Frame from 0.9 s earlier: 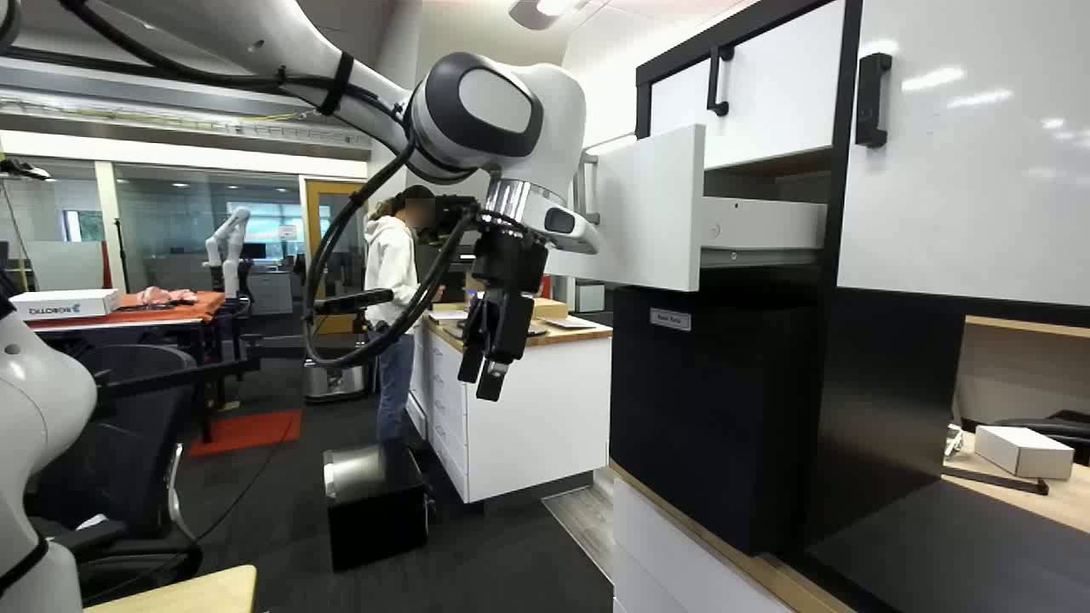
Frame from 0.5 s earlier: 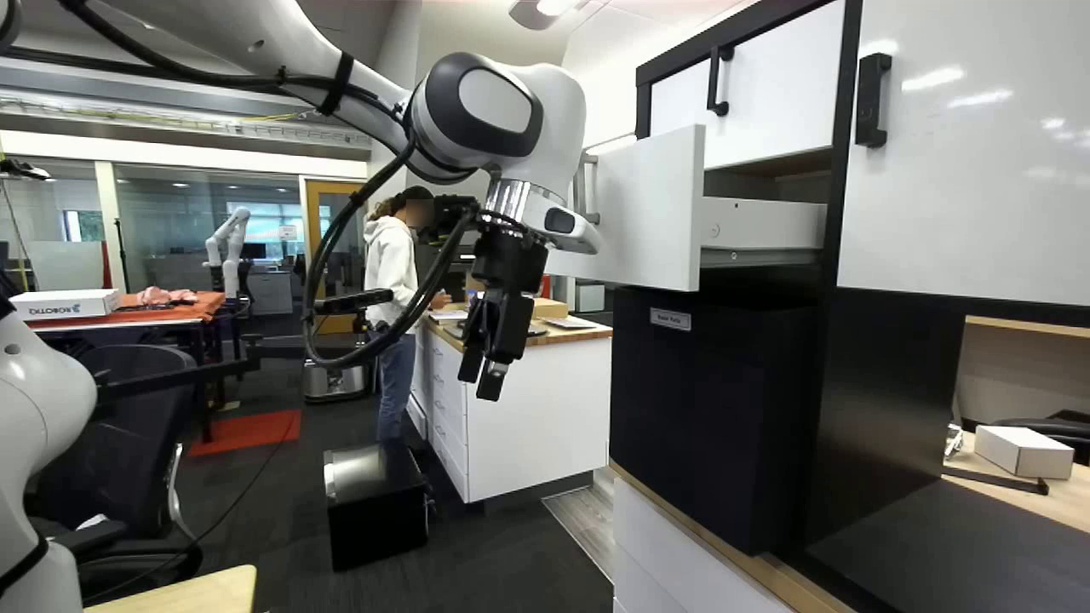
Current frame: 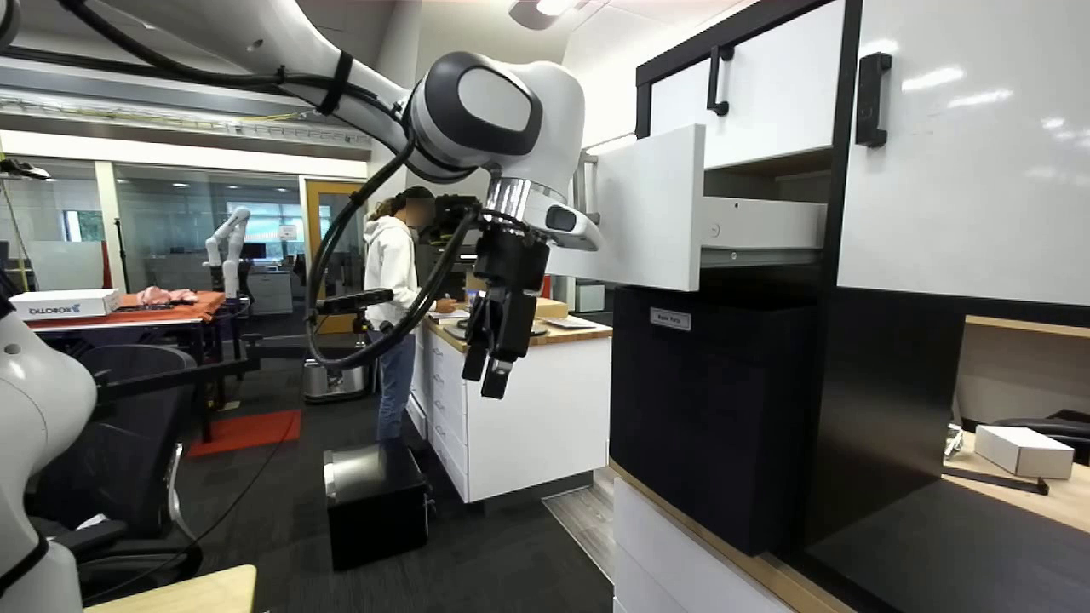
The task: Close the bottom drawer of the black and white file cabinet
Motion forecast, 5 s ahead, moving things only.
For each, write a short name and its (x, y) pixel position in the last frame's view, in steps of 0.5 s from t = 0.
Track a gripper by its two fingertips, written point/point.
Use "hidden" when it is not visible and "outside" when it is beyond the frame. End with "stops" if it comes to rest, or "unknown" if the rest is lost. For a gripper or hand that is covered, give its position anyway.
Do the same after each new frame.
gripper: (492, 397)/(473, 381) (514, 383)/(493, 368) (505, 352)/(486, 341) (509, 306)/(491, 308) (537, 262)/(517, 269) (563, 224)/(539, 234) (572, 205)/(547, 214) (575, 208)/(549, 215) (584, 211)/(561, 217) (587, 208)/(577, 211) (587, 208)/(582, 210)

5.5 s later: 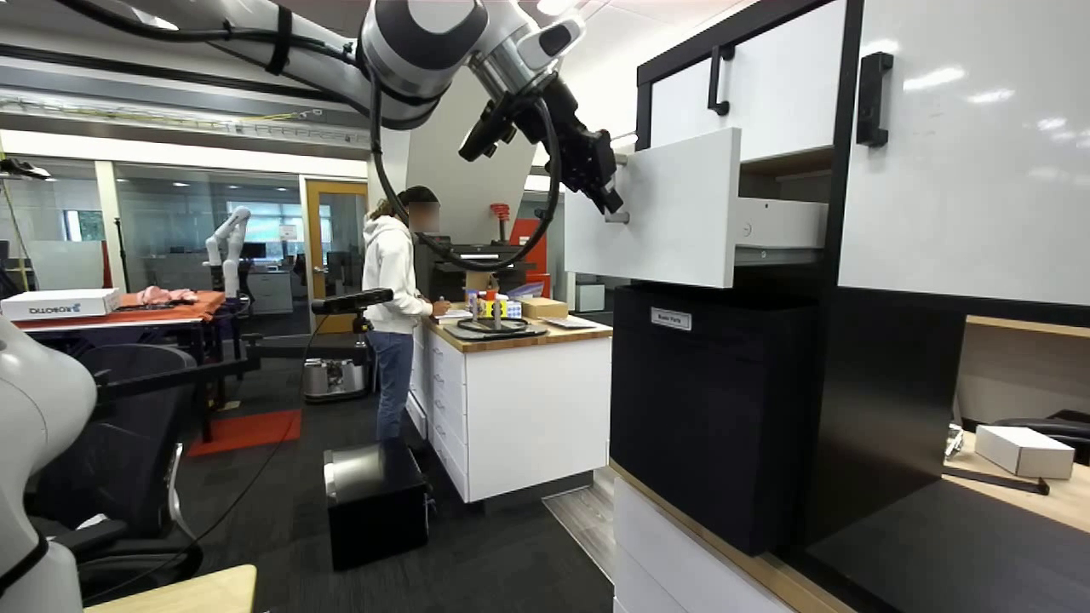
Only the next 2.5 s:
white drawer with silver handle: (683, 215) (705, 215) (728, 216) (736, 217) stops
gripper: (618, 208)/(612, 210) (658, 210)/(651, 211) (694, 212)/(687, 213) (715, 215)/(708, 216) (721, 227)/(701, 229) (702, 232)/(661, 237)

